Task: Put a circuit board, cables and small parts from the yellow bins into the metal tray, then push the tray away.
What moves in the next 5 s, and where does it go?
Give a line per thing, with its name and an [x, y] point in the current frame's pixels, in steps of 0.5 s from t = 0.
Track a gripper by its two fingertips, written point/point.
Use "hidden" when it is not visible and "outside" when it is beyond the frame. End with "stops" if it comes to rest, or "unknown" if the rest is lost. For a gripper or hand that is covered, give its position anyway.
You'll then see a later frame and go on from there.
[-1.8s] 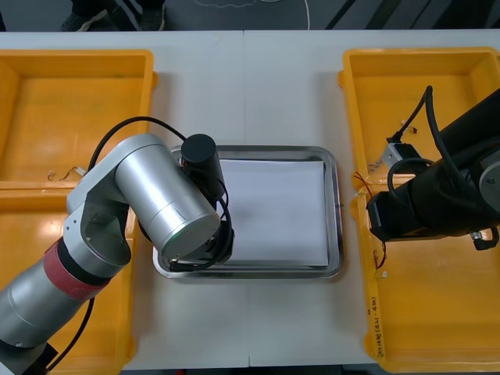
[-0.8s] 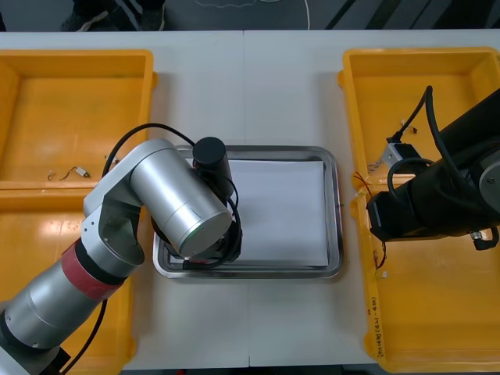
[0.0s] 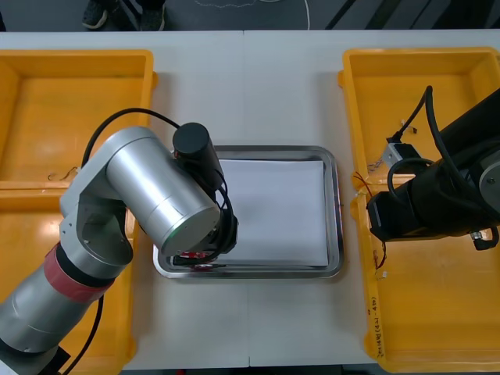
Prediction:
red, black and yellow cable: [377, 223] [376, 223] [370, 223] [354, 218] [320, 196] [287, 205] [277, 224] [277, 229] stops
robot's left gripper: [224, 243]/[197, 242] [204, 186]/[176, 191] [146, 150]/[119, 160] [97, 147]/[71, 160] [79, 150]/[52, 158] [75, 160]/[48, 163] [78, 159]/[53, 165] [82, 155]/[59, 162] [86, 163]/[62, 169] [92, 168]/[68, 174] [93, 166]/[81, 169]
robot's right gripper: [374, 231]/[375, 231] [374, 232]/[374, 232] [367, 233]/[368, 233] [354, 224]/[355, 224] [323, 200]/[324, 199] [289, 206]/[289, 205] [282, 223]/[282, 222] [278, 229]/[279, 221] [279, 236]/[280, 211] [301, 203]/[306, 177] [369, 141]/[381, 117]

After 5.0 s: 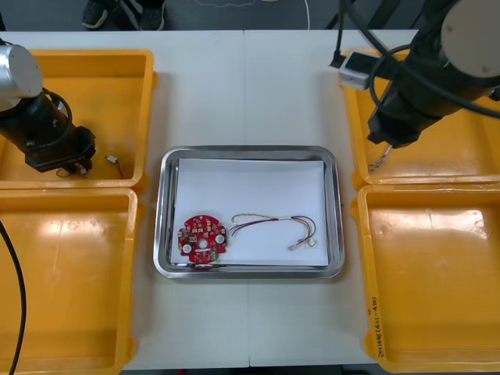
small silver motor with wire: [76, 170] [71, 164] [67, 157] [63, 147] [65, 144] [67, 145] [69, 146] [68, 146] [63, 139] [57, 130] [51, 121]
robot's left gripper: [93, 166]/[81, 169] [89, 166]/[84, 168] [78, 148]/[73, 150] [72, 135]/[67, 137] [83, 135]/[70, 139] [88, 138]/[65, 145] [88, 145]/[65, 152] [97, 141]/[75, 147] [92, 144]/[81, 147] [87, 148]/[82, 149] [69, 119]/[63, 121]
robot's right gripper: [369, 141]/[381, 117] [417, 116]/[436, 100] [428, 113]/[455, 108] [419, 102]/[445, 108] [402, 111]/[425, 122] [394, 124]/[416, 136] [384, 126]/[405, 138] [381, 135]/[401, 147] [372, 146]/[392, 158] [370, 150]/[389, 163] [371, 152]/[384, 159]

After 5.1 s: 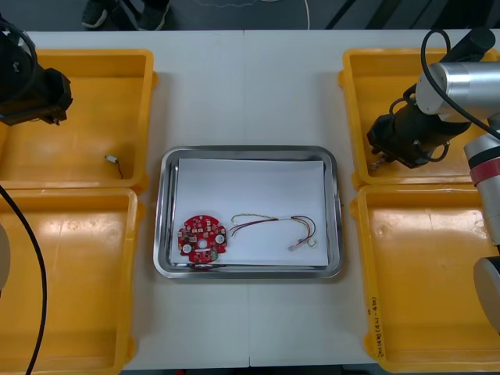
grey-white twisted cable: [392, 145] [391, 146] [394, 148] [396, 147] [389, 137] [383, 127] [379, 129] [375, 137] [356, 147] [326, 155] [290, 166]
small silver motor with wire: [50, 119] [84, 103] [131, 115] [169, 140] [178, 156] [188, 172] [192, 179] stops
robot's left gripper: [66, 117]/[60, 119] [89, 95]/[82, 98] [150, 120]/[144, 121] [196, 152]/[190, 153] [201, 173]/[195, 174] [204, 183]/[199, 184] [213, 183]/[192, 185] [214, 175]/[189, 177] [187, 124]/[160, 132] [128, 91]/[101, 103] [89, 105]/[62, 116]
robot's right gripper: [372, 153]/[382, 159] [375, 156]/[375, 156] [378, 166]/[379, 166] [392, 158]/[392, 158] [386, 140]/[386, 140] [378, 127]/[378, 127] [371, 132]/[371, 132] [369, 139]/[369, 139] [354, 143]/[354, 143] [326, 153]/[327, 153] [288, 162]/[288, 161]

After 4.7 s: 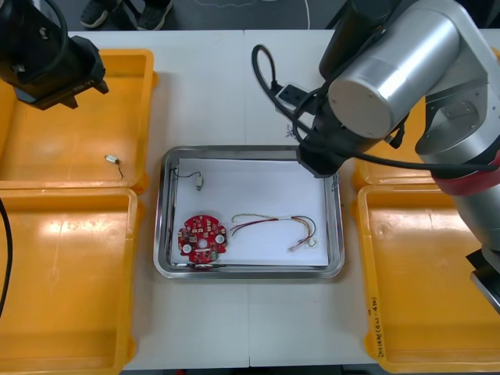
grey-white twisted cable: [314, 158] [282, 169] hidden hidden hidden [277, 191] stops
small silver motor with wire: [114, 163] [114, 163] [114, 163] [114, 163] [114, 163] [114, 163] [114, 163] [112, 164] [105, 160] [90, 144] [84, 128]
robot's left gripper: [107, 91]/[80, 104] [87, 118]/[60, 126] [93, 130]/[67, 137] [112, 140]/[88, 146] [124, 148]/[101, 154] [130, 148]/[108, 154] [129, 153]/[107, 159] [119, 158]/[115, 159] [119, 157]/[114, 158] [101, 125]/[96, 126] [89, 114]/[83, 116]
robot's right gripper: [314, 157]/[314, 157] [280, 167]/[280, 166] [281, 173]/[281, 172] [273, 182]/[273, 182] [279, 184]/[279, 183] [284, 197]/[281, 174] [291, 196]/[288, 172] [315, 166]/[318, 139] [331, 137]/[345, 115] [356, 138]/[378, 124] [387, 162]/[411, 154]

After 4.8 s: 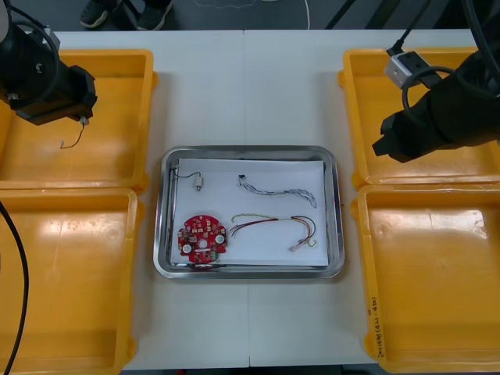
small silver motor with wire: [78, 130] [92, 126] [148, 136] [199, 158] [210, 174] [212, 176] [214, 178] [212, 188] [210, 193] stops
robot's left gripper: [92, 114]/[87, 116] [101, 109]/[95, 110] [160, 119]/[155, 122] [216, 143]/[210, 144] [224, 167]/[218, 167] [228, 165]/[222, 165] [229, 167]/[224, 167] [226, 180]/[221, 180] [226, 184]/[219, 184] [233, 185]/[210, 186] [234, 169]/[209, 170]
robot's right gripper: [373, 152]/[397, 143] [411, 175]/[437, 169] [426, 203]/[453, 205] [421, 213]/[448, 215] [414, 222]/[441, 222] [416, 222]/[443, 222] [422, 225]/[450, 225] stops

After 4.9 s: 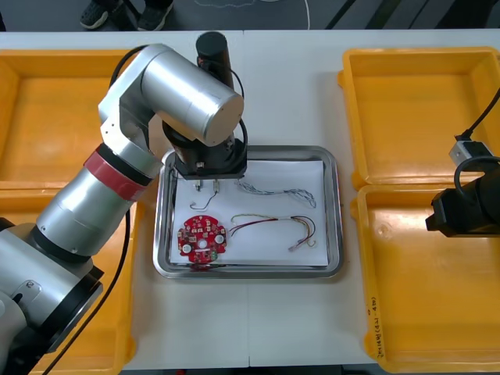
robot's left gripper: [234, 176]/[209, 176] [222, 138]/[195, 141] [157, 130]/[129, 130] [89, 154]/[62, 153] [68, 186]/[40, 185] [39, 202]/[9, 204] [26, 217]/outside [22, 223]/outside [17, 226]/outside stops
robot's right gripper: [424, 227]/[453, 227] [421, 229]/[448, 228] [411, 231]/[435, 221] [398, 242]/[417, 223] [361, 243]/[372, 217] [327, 244]/[331, 216] [297, 260]/[298, 230] [271, 268]/[271, 238] [258, 271]/[257, 242] [259, 279]/[256, 252] [255, 284]/[252, 257]

